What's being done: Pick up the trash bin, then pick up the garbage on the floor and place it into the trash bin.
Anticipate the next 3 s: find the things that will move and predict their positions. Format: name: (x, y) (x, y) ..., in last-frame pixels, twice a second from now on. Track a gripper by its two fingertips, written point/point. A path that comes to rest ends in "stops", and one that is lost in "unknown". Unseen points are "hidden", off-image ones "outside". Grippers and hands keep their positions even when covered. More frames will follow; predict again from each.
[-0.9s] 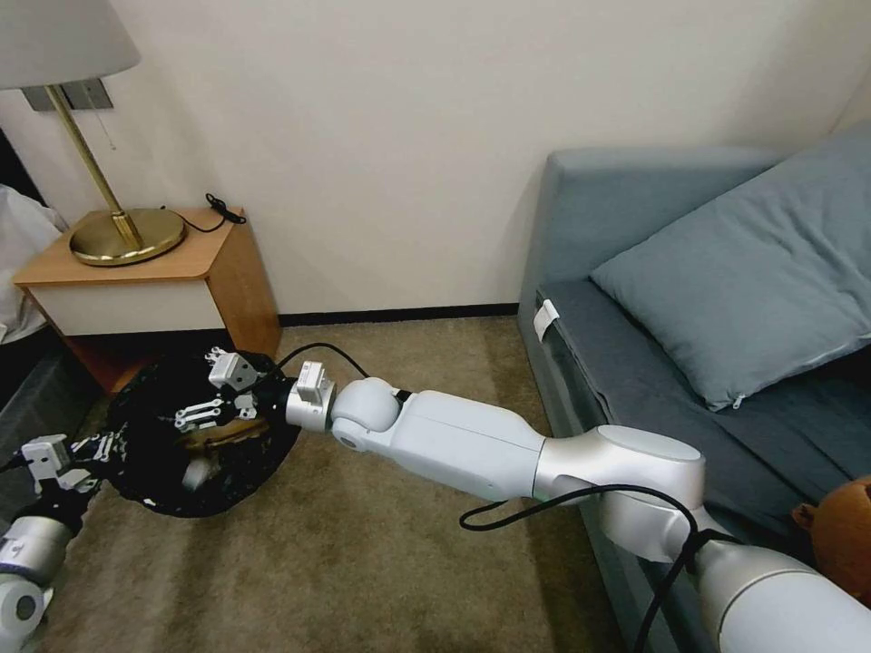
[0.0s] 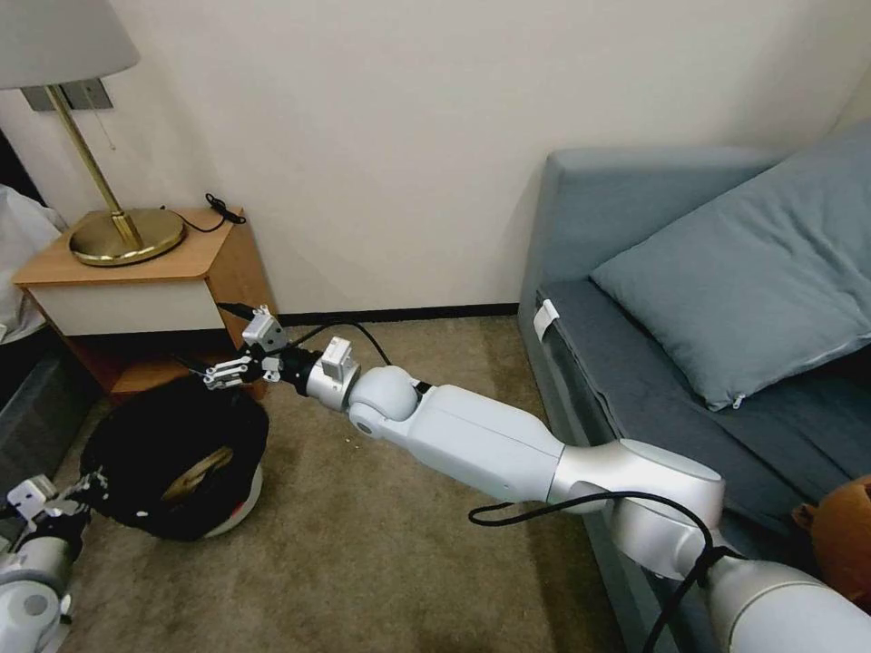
robot's left gripper: (103, 467)/(105, 466) (96, 475)/(109, 466) (40, 472)/(89, 447) (7, 437)/(78, 417) (57, 384)/(121, 372) (105, 349)/(163, 338) (132, 353)/(188, 344)
robot's right gripper: (224, 309)/(180, 360) (232, 319)/(190, 370) (230, 302)/(180, 347) (290, 278)/(235, 303) (353, 289)/(298, 300) (382, 310)/(331, 322) (395, 324)/(346, 334)

